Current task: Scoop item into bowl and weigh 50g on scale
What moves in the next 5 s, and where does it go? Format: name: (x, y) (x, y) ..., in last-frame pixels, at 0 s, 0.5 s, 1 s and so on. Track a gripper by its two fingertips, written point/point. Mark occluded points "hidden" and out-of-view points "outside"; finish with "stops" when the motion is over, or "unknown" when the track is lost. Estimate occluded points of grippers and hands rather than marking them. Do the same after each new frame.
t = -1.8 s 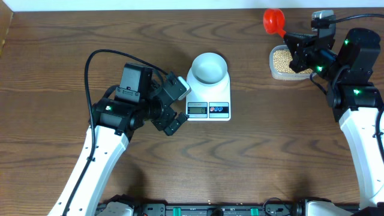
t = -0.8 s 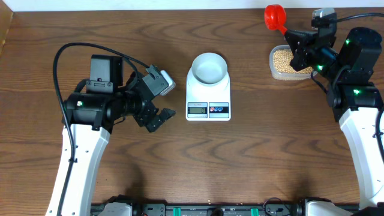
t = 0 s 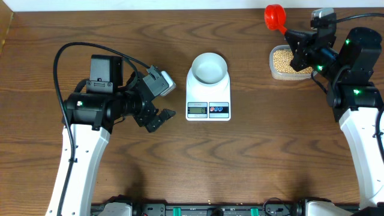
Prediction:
red plastic scoop: (277, 20) (283, 46) (306, 43) (305, 34) (282, 32) (280, 33) (281, 36) (284, 44) (298, 53) hidden hidden
robot's left gripper: (156, 85)/(173, 113) (156, 86)/(173, 113) (156, 86)/(173, 113) (156, 86)/(173, 113) (156, 80)/(173, 108) (146, 90)/(165, 113) (148, 95)/(165, 121) stops
robot's right gripper: (286, 34)/(286, 34) (292, 53)/(292, 53) (310, 54)/(310, 54) (308, 43)/(308, 43) (286, 38)/(286, 38) (285, 41)/(285, 41) (287, 44)/(287, 44) (292, 52)/(292, 52) (312, 61)/(312, 61) (310, 67)/(310, 67) (303, 70)/(303, 70)

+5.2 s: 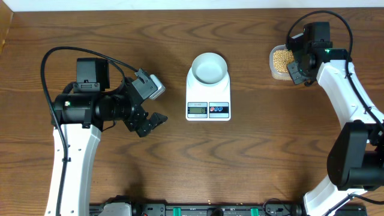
robot's right gripper: (302, 70)/(302, 70) (300, 70)/(300, 70) (298, 71)/(298, 71) (294, 72)/(294, 72) (296, 72)/(296, 72) (297, 71)/(297, 71) (303, 70)/(303, 70) (308, 70)/(308, 70) (307, 70)/(307, 70) (304, 67)/(304, 67) (304, 66)/(304, 66)

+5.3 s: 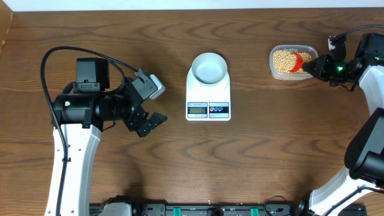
red plastic scoop: (297, 63) (298, 62) (300, 61) (300, 59) (299, 55) (294, 53) (285, 50) (275, 47) (263, 44) (246, 46) (235, 51)
robot's right gripper: (304, 66)/(304, 66) (310, 65)/(310, 65) (312, 66)/(312, 66) (313, 65)/(313, 65) (313, 63)/(313, 63) (312, 58)/(312, 58) (299, 56)/(299, 56) (290, 52)/(290, 52) (278, 49)/(278, 49) (264, 50)/(264, 50) (245, 56)/(245, 56)

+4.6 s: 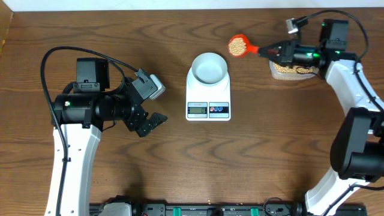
red plastic scoop: (242, 47) (233, 52) (224, 56) (223, 58) (223, 59) (222, 57) (221, 55) (219, 56) stops
robot's right gripper: (258, 51)/(258, 51) (244, 57)/(244, 57) (240, 60)/(240, 60) (238, 62)/(238, 62) (238, 62)/(238, 62) (238, 62)/(238, 62) (236, 58)/(236, 58) (233, 60)/(233, 60) stops

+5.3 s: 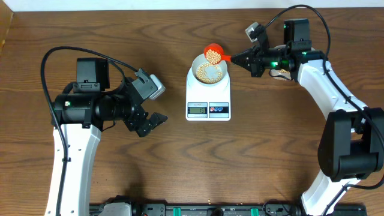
red plastic scoop: (217, 55) (217, 54) (218, 54) (220, 56) (220, 54) (220, 52) (217, 53) (216, 52) (219, 49) (232, 51) (260, 55)
robot's right gripper: (232, 59)/(232, 59) (232, 58)/(232, 58) (233, 59)/(233, 59) (233, 60)/(233, 60) (233, 59)/(233, 59) (234, 57)/(234, 57) (228, 59)/(228, 59) (230, 58)/(230, 58) (235, 53)/(235, 53) (233, 53)/(233, 53) (297, 53)/(297, 53)

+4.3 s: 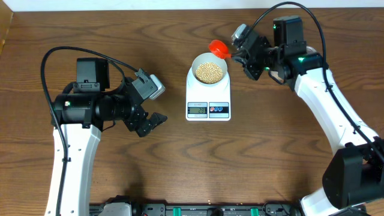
red plastic scoop: (221, 50) (249, 54) (277, 58) (294, 62) (294, 64) (295, 64) (299, 64) (305, 59) (290, 50) (259, 48) (230, 50)
robot's right gripper: (234, 57)/(234, 57) (272, 39)/(272, 39) (298, 64)/(298, 64) (294, 69)/(294, 69) (298, 72)/(298, 72) (302, 71)/(302, 71) (312, 70)/(312, 70) (321, 68)/(321, 68) (310, 59)/(310, 59) (264, 51)/(264, 51) (244, 56)/(244, 56)

